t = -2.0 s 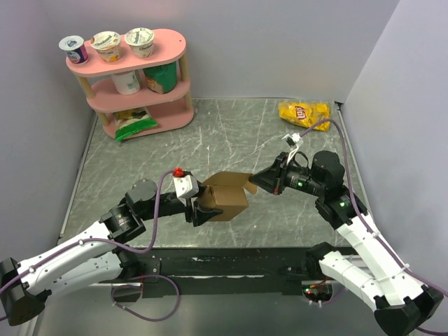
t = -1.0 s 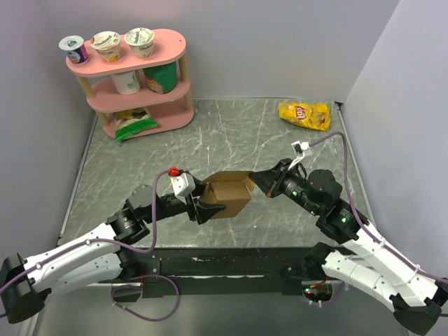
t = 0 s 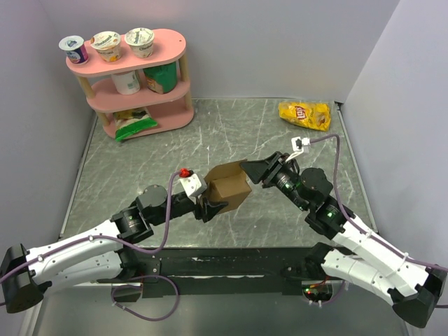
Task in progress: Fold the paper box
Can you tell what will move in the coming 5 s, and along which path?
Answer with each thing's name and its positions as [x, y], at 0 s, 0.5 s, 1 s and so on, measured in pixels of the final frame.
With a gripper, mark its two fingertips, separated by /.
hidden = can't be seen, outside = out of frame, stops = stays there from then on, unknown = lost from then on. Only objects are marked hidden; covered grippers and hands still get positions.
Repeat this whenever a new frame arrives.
brown paper box: [227, 186] [227, 187] [227, 188] [229, 187] [230, 188] [231, 191] hidden hidden [235, 194] [235, 200] [233, 203]
robot's left gripper: [219, 187]/[228, 202] [216, 190]/[225, 205] [215, 189]/[223, 206] [215, 190]/[224, 206] [215, 190]/[224, 207] [218, 193]/[225, 211] [215, 194]/[223, 211] [215, 198]/[223, 214] [214, 198]/[222, 215] [218, 203]/[225, 221] [219, 201]/[226, 218]
robot's right gripper: [240, 162]/[246, 163] [238, 164]/[246, 165] [227, 174]/[237, 173] [209, 181]/[219, 182] [216, 184]/[220, 184] [233, 185]/[236, 185] [217, 182]/[230, 185] [215, 183]/[223, 190] [215, 188]/[219, 192] [225, 192]/[226, 192] [225, 190]/[225, 190]

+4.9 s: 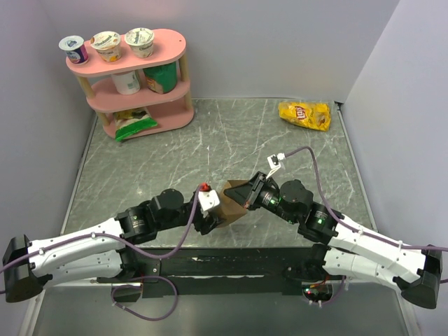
brown paper box: [233, 203] [231, 203] [229, 204] [227, 202] [226, 201] [226, 197] [228, 193] [228, 199] stops
robot's left gripper: [218, 201]/[225, 218] [221, 201]/[227, 217] [219, 201]/[225, 215] [221, 199]/[226, 212] [220, 197]/[224, 210] [219, 196]/[224, 208] [218, 187]/[223, 201] [222, 192]/[223, 208] [222, 194]/[222, 210] stops
robot's right gripper: [225, 191]/[225, 191] [223, 189]/[223, 189] [220, 188]/[220, 188] [218, 185]/[218, 185] [215, 183]/[215, 183] [211, 189]/[213, 188] [233, 193]/[247, 185] [256, 196]/[267, 189] [252, 197]/[256, 194] [248, 194]/[255, 189] [251, 189]/[260, 184]

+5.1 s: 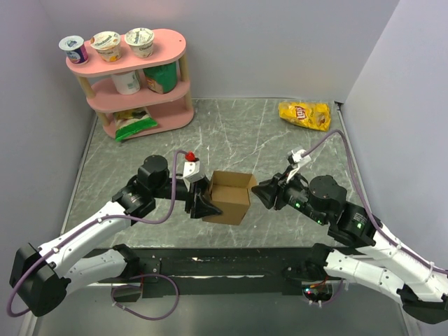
robot's left gripper: [222, 196]/[222, 212] [221, 197]/[222, 213] [219, 195]/[222, 210] [218, 194]/[222, 209] [217, 195]/[221, 210] [218, 195]/[221, 210] [217, 193]/[220, 209] [217, 193]/[220, 207] [216, 193]/[219, 207] [216, 189]/[220, 202] [220, 193]/[221, 206]
robot's right gripper: [251, 187]/[258, 183] [250, 184]/[250, 184] [247, 181]/[247, 181] [245, 180]/[245, 180] [244, 182]/[244, 182] [246, 184]/[246, 184] [243, 182]/[243, 182] [243, 182]/[243, 182] [243, 183]/[243, 183] [239, 178]/[239, 178] [246, 184]/[246, 184]

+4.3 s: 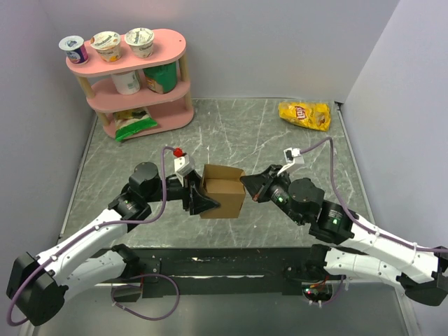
brown paper box: [222, 191] [224, 193] [225, 194] [227, 195] [227, 197] [227, 201] [228, 198] [229, 195] stops
robot's left gripper: [216, 189]/[220, 203] [218, 192]/[221, 206] [219, 194]/[220, 208] [220, 191]/[223, 204] [222, 196]/[223, 210] [221, 200]/[222, 213] [220, 192]/[226, 211] [206, 199]/[218, 213] [196, 196]/[210, 207] [201, 200]/[211, 204] [202, 189]/[215, 194]
robot's right gripper: [239, 179]/[239, 179] [245, 182]/[245, 182] [247, 186]/[247, 186] [240, 197]/[260, 192] [255, 183]/[277, 176] [244, 191]/[252, 186] [248, 190]/[248, 190] stops

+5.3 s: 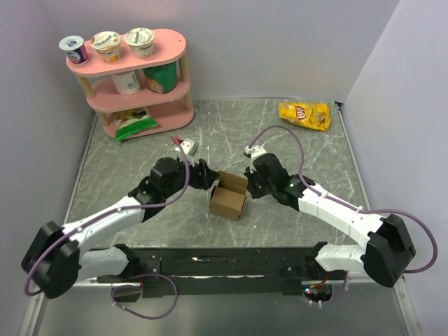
brown paper box: [229, 196] [229, 198] [230, 200] [230, 201] [235, 206] [240, 206] [248, 204] [249, 203] [251, 203] [253, 202] [255, 199]
robot's left gripper: [205, 168]/[218, 173] [210, 166]/[223, 173] [204, 171]/[220, 180] [217, 176]/[221, 178] [220, 183]/[223, 184] [222, 189]/[222, 189] [224, 188]/[224, 188] [228, 185]/[228, 185] [231, 184]/[231, 184] [242, 191]/[242, 191] [244, 187]/[244, 187]
robot's right gripper: [249, 188]/[249, 188] [248, 188]/[248, 188] [248, 188]/[248, 188] [247, 188]/[247, 188] [250, 190]/[250, 190] [239, 192]/[259, 184] [250, 199]/[270, 189] [264, 218]/[268, 216] [259, 232]/[260, 231] [251, 215]/[253, 214] [246, 212]/[248, 211]

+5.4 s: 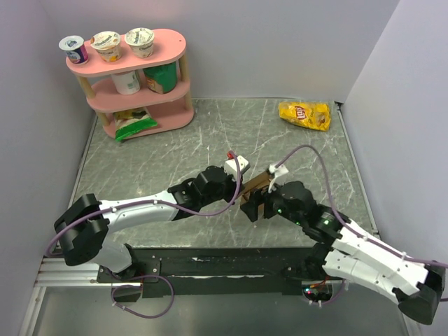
brown paper box: [258, 194] [252, 196] [251, 198] [251, 198] [250, 198] [249, 197] [249, 198] [250, 202] stops
robot's left gripper: [244, 187]/[244, 187] [235, 187]/[235, 187] [235, 188]/[235, 188] [235, 188]/[235, 188] [234, 186]/[234, 186] [233, 182]/[233, 182] [234, 182]/[234, 182] [234, 182]/[234, 182] [230, 181]/[239, 184] [223, 185]/[234, 189] [229, 188]/[229, 188]
robot's right gripper: [241, 205]/[260, 197] [263, 180]/[284, 172] [256, 179]/[273, 167] [258, 176]/[264, 171] [259, 177]/[260, 177] [261, 180]/[262, 179] [262, 180]/[262, 180] [263, 184]/[263, 184] stops

